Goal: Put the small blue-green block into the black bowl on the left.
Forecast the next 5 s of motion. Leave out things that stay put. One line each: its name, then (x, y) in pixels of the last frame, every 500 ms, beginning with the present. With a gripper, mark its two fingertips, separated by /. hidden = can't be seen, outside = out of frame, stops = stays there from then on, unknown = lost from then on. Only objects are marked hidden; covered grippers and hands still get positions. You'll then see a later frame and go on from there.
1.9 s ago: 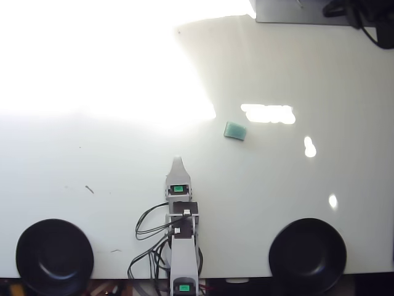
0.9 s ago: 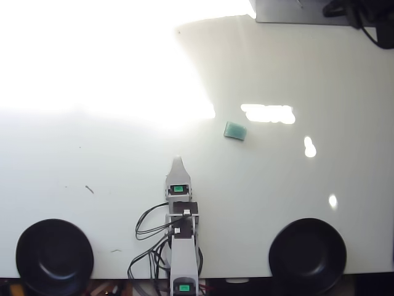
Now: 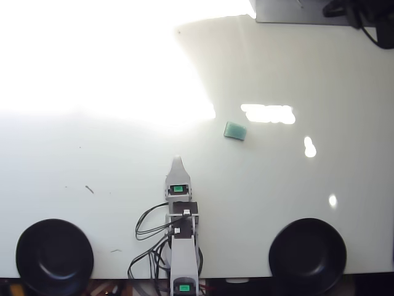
small blue-green block: (235, 131) (235, 131) (235, 131) (235, 131) (235, 131) (235, 131) (235, 131) (234, 134) hidden (138, 149) (109, 174)
gripper: (180, 151)/(179, 172) (177, 151)/(177, 171) (183, 151)/(181, 172) (199, 135)/(194, 155) (228, 122)/(216, 143) (243, 118)/(230, 139) (248, 116)/(235, 136) (241, 128)/(235, 137) (224, 116)/(220, 125) (149, 128)/(151, 137) (101, 158)/(107, 164)

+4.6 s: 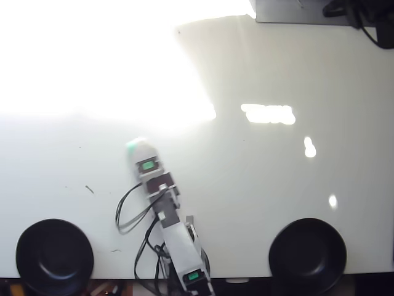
small blue-green block: (138, 149) (102, 181) (73, 222) (62, 250) (62, 253) (58, 251) stops
gripper: (135, 134)/(138, 142) (92, 169)/(99, 174) (55, 226)/(63, 220) (46, 270)/(49, 258) (43, 280)/(47, 262) (46, 260)/(59, 238) (61, 196)/(81, 188) (109, 147)/(123, 155) (161, 142)/(164, 158) (176, 149)/(176, 168) (179, 149)/(177, 168)

